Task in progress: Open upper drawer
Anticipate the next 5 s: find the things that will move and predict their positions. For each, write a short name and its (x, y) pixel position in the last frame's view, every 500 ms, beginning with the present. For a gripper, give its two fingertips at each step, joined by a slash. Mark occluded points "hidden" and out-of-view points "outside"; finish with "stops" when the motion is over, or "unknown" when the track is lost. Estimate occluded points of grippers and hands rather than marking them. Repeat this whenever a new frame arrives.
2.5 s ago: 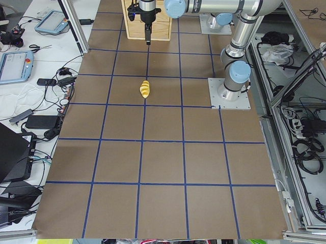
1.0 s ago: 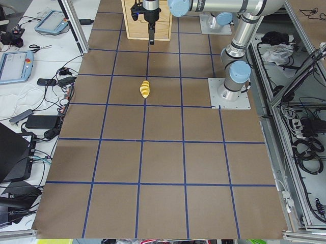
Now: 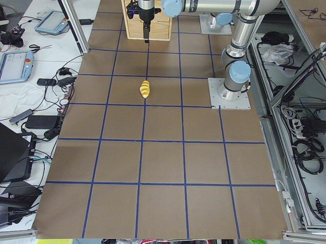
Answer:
black two-finger gripper: (147, 43)/(147, 39) (145, 33)/(145, 30) (145, 29)/(145, 25) (145, 25)/(146, 22) (145, 21)/(146, 18) (146, 22)/(146, 19) (147, 23)/(147, 20) (146, 24)/(146, 21) (145, 25)/(145, 22) stops

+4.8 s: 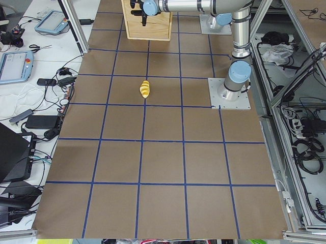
wooden drawer with black handle: (147, 7) (147, 8) (146, 10) (146, 11) (146, 12) (146, 14) (146, 16) (146, 17) (146, 19) stops
black two-finger gripper: (144, 26)/(144, 23) (143, 27)/(143, 24) (141, 29)/(142, 26) (140, 30)/(141, 27) (140, 32)/(140, 29) (139, 34)/(139, 30) (137, 36)/(138, 32) (137, 37)/(137, 34) (137, 38)/(137, 34) stops

